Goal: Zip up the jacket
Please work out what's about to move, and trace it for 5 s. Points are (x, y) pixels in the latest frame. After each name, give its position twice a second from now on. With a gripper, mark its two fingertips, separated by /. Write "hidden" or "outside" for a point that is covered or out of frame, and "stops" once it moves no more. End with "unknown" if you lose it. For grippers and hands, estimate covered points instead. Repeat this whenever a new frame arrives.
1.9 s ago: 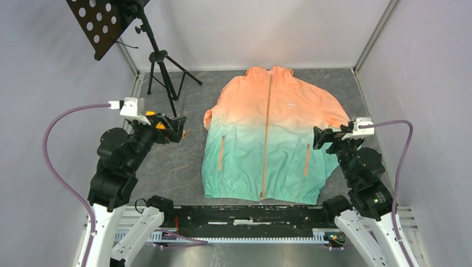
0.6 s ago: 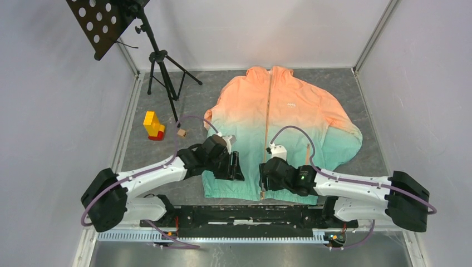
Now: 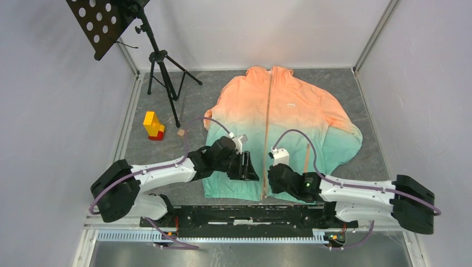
robot's left gripper: (250, 179)/(258, 179) (261, 179)/(269, 176) (269, 178)/(272, 174) (275, 177)/(275, 177) (274, 173)/(274, 173) (279, 175)/(279, 175) stops
robot's right gripper: (271, 181)/(271, 181) (269, 181)/(269, 181) (268, 178)/(268, 178) (271, 183)/(276, 179) (273, 182)/(282, 177) (271, 184)/(279, 180) (272, 183)/(282, 180) (269, 182)/(276, 180) stops

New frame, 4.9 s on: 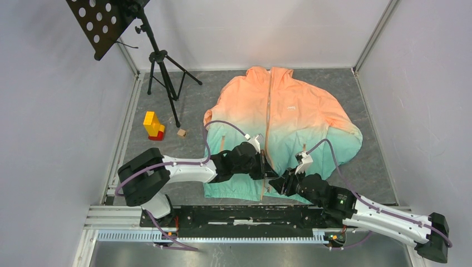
robot's left gripper: (278, 176)/(278, 176) (278, 176)/(278, 176) (277, 175)/(277, 175) (277, 176)/(277, 176) (260, 173)/(272, 173) (261, 182)/(267, 184) (259, 186)/(264, 187) (257, 187)/(265, 188) (257, 188)/(264, 188) (257, 188)/(260, 188) (257, 187)/(257, 187)
robot's right gripper: (270, 181)/(275, 180) (269, 182)/(276, 180) (271, 182)/(273, 181) (272, 181)/(272, 181) (274, 181)/(274, 181) (273, 182)/(273, 182) (276, 180)/(276, 180) (279, 177)/(279, 177) stops

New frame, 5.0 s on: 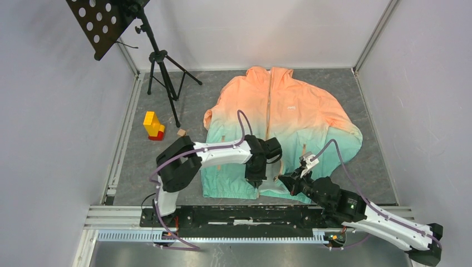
robot's left gripper: (257, 186)/(257, 186) (252, 180)/(252, 180) (246, 166)/(246, 166) (250, 167)/(250, 167) (254, 170)/(254, 170) (255, 172)/(255, 172) (256, 173)/(256, 173) (256, 173)/(256, 173) (256, 174)/(256, 174) (251, 171)/(261, 180) (244, 179)/(253, 184)
robot's right gripper: (279, 176)/(279, 176) (274, 180)/(274, 180) (262, 177)/(262, 177) (258, 184)/(258, 184) (259, 183)/(259, 183) (260, 182)/(260, 182) (260, 181)/(260, 181) (260, 176)/(260, 176) stops

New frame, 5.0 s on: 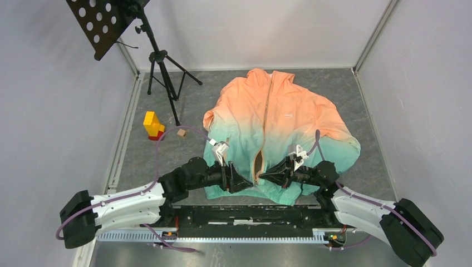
robot's left gripper: (245, 179)/(253, 183) (247, 181)/(253, 184) (251, 183)/(254, 184) (254, 182)/(254, 182) (253, 183)/(253, 183) (243, 192)/(243, 192) (241, 195)/(241, 195) stops
robot's right gripper: (259, 174)/(259, 174) (259, 174)/(259, 174) (259, 174)/(259, 174) (259, 172)/(259, 172) (257, 169)/(257, 169) (258, 181)/(267, 171) (248, 194)/(252, 170) (248, 205)/(246, 188) (245, 202)/(244, 190) (242, 201)/(242, 190) (242, 198)/(243, 188)

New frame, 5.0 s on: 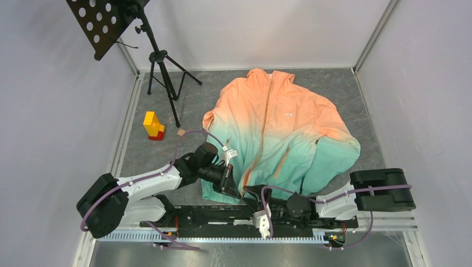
robot's left gripper: (240, 197)/(240, 197) (240, 197)/(240, 197) (240, 197)/(240, 197) (240, 197)/(240, 197) (240, 197)/(240, 197) (240, 197)/(240, 197) (240, 196)/(240, 196) (240, 197)/(240, 197) (236, 197)/(236, 197) (233, 195)/(233, 195) (229, 199)/(229, 199)
robot's right gripper: (242, 198)/(242, 188) (243, 198)/(244, 188) (243, 195)/(244, 189) (243, 195)/(244, 189) (243, 195)/(244, 190) (244, 191)/(244, 191) (247, 183)/(247, 183) (260, 165)/(260, 165) (271, 135)/(271, 135) (280, 95)/(280, 95) (290, 70)/(290, 70)

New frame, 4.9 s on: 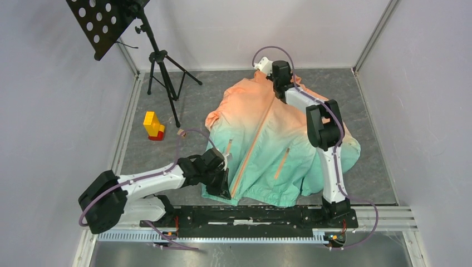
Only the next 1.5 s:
robot's left gripper: (229, 198)/(229, 198) (232, 194)/(232, 194) (222, 189)/(240, 191) (225, 144)/(241, 149)
robot's right gripper: (289, 71)/(289, 71) (283, 67)/(283, 67) (274, 75)/(294, 67) (302, 111)/(325, 102)

